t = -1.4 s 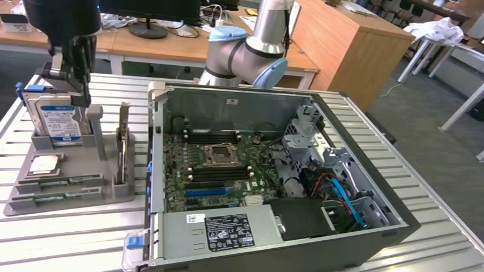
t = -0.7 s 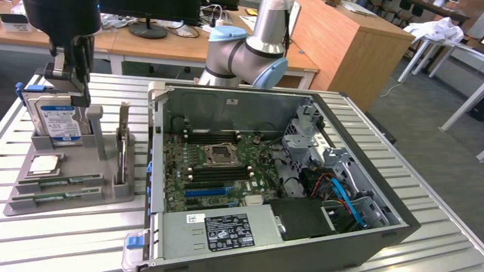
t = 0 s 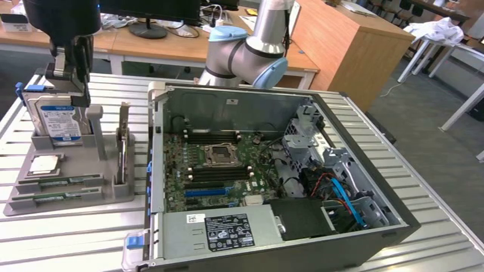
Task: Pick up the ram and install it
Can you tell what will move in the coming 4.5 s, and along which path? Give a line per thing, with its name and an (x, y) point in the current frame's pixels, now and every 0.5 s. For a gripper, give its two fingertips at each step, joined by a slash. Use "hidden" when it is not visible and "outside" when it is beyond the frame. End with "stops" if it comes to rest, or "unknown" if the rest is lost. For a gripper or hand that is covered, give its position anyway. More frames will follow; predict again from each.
gripper: (82, 105)/(82, 105) (82, 105)/(82, 105) (83, 102)/(80, 109) (84, 100)/(79, 110) (82, 101)/(78, 111) (81, 102)/(76, 113) (80, 104)/(75, 114) stops

